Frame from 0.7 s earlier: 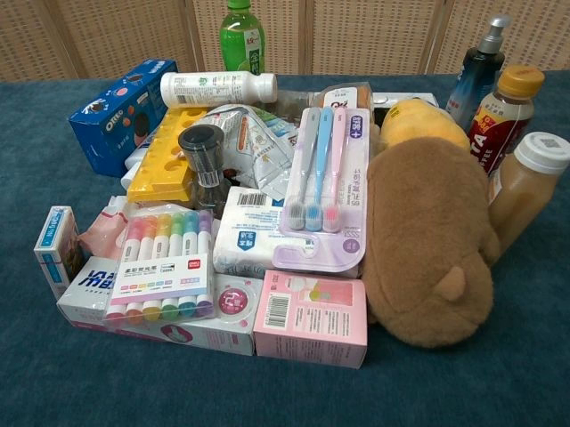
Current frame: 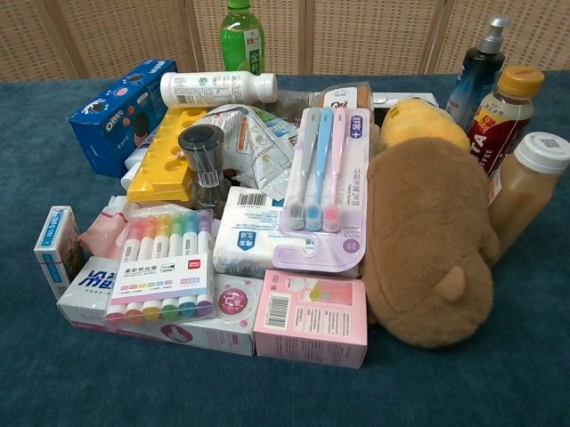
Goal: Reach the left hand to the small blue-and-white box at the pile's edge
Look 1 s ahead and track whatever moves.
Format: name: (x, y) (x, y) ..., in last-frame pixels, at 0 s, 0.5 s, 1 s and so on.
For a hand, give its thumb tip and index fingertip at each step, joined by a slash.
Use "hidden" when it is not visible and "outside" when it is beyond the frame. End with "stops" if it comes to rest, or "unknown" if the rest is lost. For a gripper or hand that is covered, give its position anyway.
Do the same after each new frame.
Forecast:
small blue-and-white box: (61, 251) (61, 251) (81, 240)
left robot hand: outside (6, 278)/(40, 173) (84, 265)/(101, 211)

